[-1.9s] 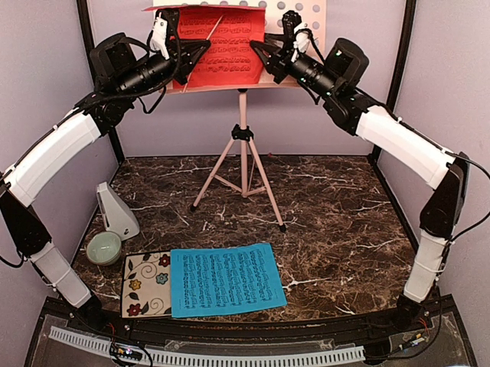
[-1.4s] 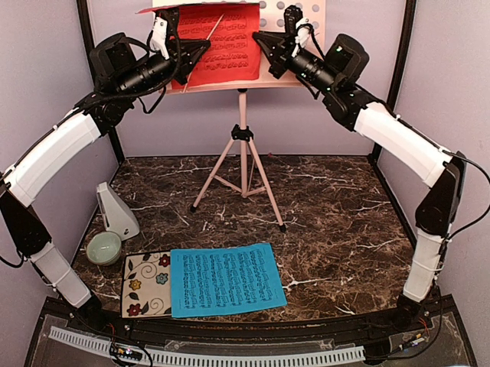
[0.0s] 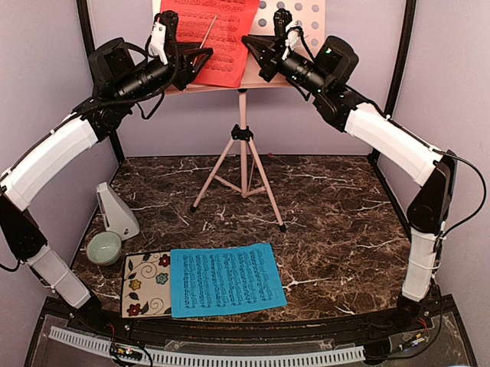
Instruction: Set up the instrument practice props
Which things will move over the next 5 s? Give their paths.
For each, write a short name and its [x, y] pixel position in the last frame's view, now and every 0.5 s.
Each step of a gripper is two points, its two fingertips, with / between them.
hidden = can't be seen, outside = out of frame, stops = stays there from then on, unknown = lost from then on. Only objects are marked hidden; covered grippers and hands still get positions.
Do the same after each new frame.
red sheet music: [207, 40] [206, 39] [205, 39] [204, 38] [204, 38] [204, 38] [204, 38] [199, 43] [197, 44] [204, 43] [211, 43]
pink music stand: [243, 99] [243, 99] [243, 99] [243, 99] [243, 99] [243, 99] [243, 99] [241, 98] [240, 98] [246, 97] [253, 97]
robot's left gripper: [203, 46]/[212, 52] [166, 39]/[179, 42] [146, 66]/[156, 65] [160, 71]/[165, 71] [157, 68]/[161, 69] [163, 62]/[168, 62] [165, 51]/[165, 51] [161, 65]/[161, 65] [156, 61]/[157, 61] [140, 69]/[156, 68] [135, 102]/[153, 102]
robot's right gripper: [243, 39]/[244, 39] [245, 38]/[245, 38] [245, 38]/[246, 38] [245, 38]/[246, 38] [245, 38]/[246, 38] [245, 38]/[246, 38] [245, 38]/[246, 38] [241, 38]/[241, 38] [238, 38]/[244, 34] [233, 48]/[256, 32] [238, 50]/[263, 32]

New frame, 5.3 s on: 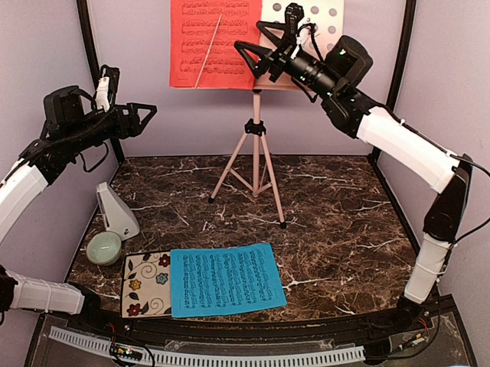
blue sheet music: [226, 280] [226, 280] [226, 280] [226, 280] [226, 280] [231, 285] [235, 290] [236, 291] [236, 291] [237, 293] [242, 300]
robot's left gripper: [137, 109]/[155, 109] [138, 110]/[156, 109] [150, 132]/[165, 134] [190, 204]/[201, 207] [202, 241]/[213, 244] [210, 254]/[214, 256] [213, 260]/[214, 260] [218, 244]/[221, 247] [209, 257]/[217, 264] [207, 263]/[213, 267] [214, 275]/[217, 277]
robot's right gripper: [235, 44]/[257, 25] [216, 59]/[235, 38] [230, 84]/[248, 64] [250, 184]/[264, 168] [262, 230]/[273, 216] [266, 229]/[276, 216] [269, 223]/[280, 211] [267, 222]/[277, 210] [268, 227]/[277, 215] stops

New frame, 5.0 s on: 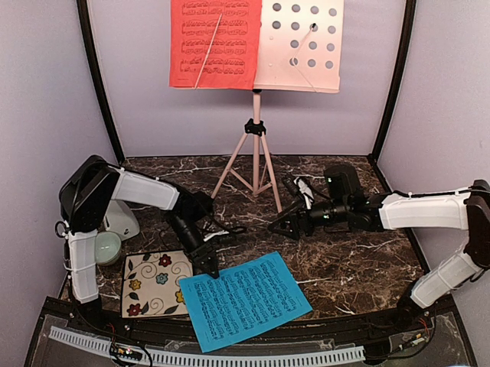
blue sheet music: [243, 300] [244, 295] [248, 265] [244, 244] [255, 240] [262, 231] [276, 196] [269, 177] [260, 172] [258, 169] [263, 171]
robot's left gripper: [214, 276]/[217, 278] [215, 280]/[215, 280] [225, 240]/[225, 240] [226, 221]/[226, 221] [238, 218]/[238, 218] [241, 211]/[240, 218] [186, 145]/[208, 178] [197, 171]/[214, 190] [218, 157]/[219, 162] [229, 159]/[229, 159] [240, 170]/[240, 170]
robot's right gripper: [270, 228]/[279, 217] [270, 227]/[280, 216] [287, 201]/[301, 187] [289, 207]/[302, 186] [274, 225]/[283, 202] [272, 212]/[272, 212] [291, 172]/[291, 171] [295, 148]/[295, 148] [299, 160]/[299, 160] [296, 175]/[296, 174] [291, 173]/[293, 172]

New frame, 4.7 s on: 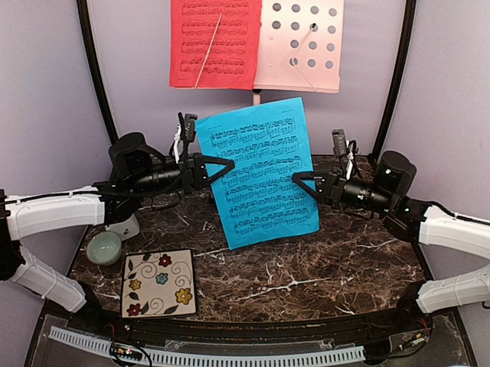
blue sheet music: [260, 173] [266, 170] [271, 142] [276, 101] [257, 60] [237, 42] [236, 39] [237, 39] [248, 40] [261, 41] [261, 38]
robot's left gripper: [233, 164]/[233, 164] [240, 169]/[241, 171] [239, 128]/[241, 130] [248, 55]/[248, 55] [236, 7]/[236, 7] outside outside outside outside [237, 2]/[237, 2] outside
robot's right gripper: [293, 176]/[296, 173] [291, 171]/[292, 171] [302, 137]/[302, 137] [306, 88]/[306, 88] [316, 50]/[321, 52] [313, 44]/[323, 50] [301, 39]/[309, 45] [298, 37]/[299, 37] [294, 36]/[294, 36] [289, 37]/[289, 37] [279, 42]/[282, 43]

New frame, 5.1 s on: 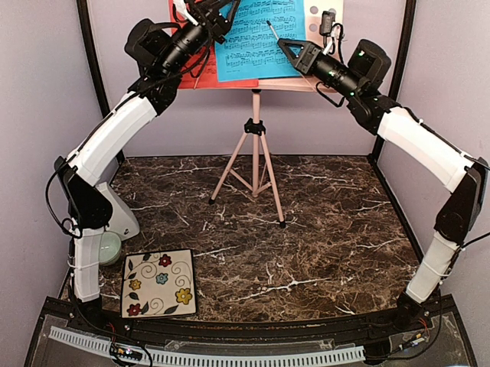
blue sheet music: [259, 37] [264, 40] [261, 39] [261, 39] [262, 40] [264, 41] [268, 43] [280, 46] [274, 45] stops
robot's left gripper: outside [229, 16]/[241, 19] [219, 6]/[230, 8] [219, 7]/[231, 9] [221, 9]/[233, 12] [215, 11]/[227, 13] [220, 3]/[220, 3] [236, 5]/[236, 5] [234, 0]/[234, 0] [235, 0]/[235, 0] [227, 13]/[244, 16]
robot's right gripper: [279, 41]/[283, 43] [283, 46]/[288, 47] [313, 41]/[322, 42] [310, 60]/[319, 63] [304, 53]/[310, 54] [307, 50]/[308, 50] [316, 56]/[316, 56] [323, 68]/[324, 68] [320, 48]/[328, 50] [316, 28]/[327, 29] [316, 55]/[325, 55]

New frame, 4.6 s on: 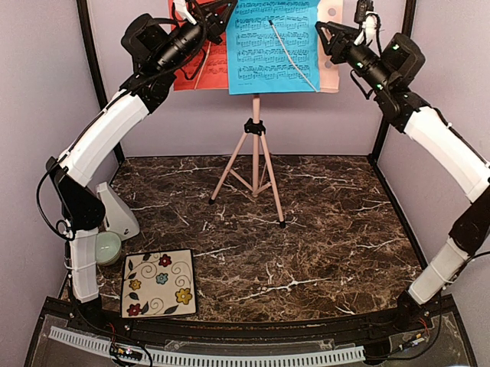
blue sheet music: [273, 44] [272, 45] [272, 46] [272, 46] [272, 46] [273, 46] [273, 47] [279, 46] [292, 44] [296, 44] [297, 43]
robot's left gripper: [235, 0]/[235, 0] [223, 16]/[240, 19] [182, 9]/[198, 10] [211, 66]/[227, 69] [220, 76]/[234, 78] [224, 81]/[239, 79] [233, 79]/[245, 77] [249, 77]/[249, 77] [256, 65]/[256, 65] [259, 65]/[259, 65] [258, 62]/[261, 62]
robot's right gripper: [317, 24]/[328, 24] [316, 58]/[326, 58] [319, 61]/[328, 62] [314, 69]/[321, 71] [320, 67]/[320, 67] [323, 68]/[323, 68] [323, 68]/[323, 68] [323, 70]/[324, 70] [333, 70]/[333, 70] [339, 70]/[339, 70] [337, 70]/[338, 70]

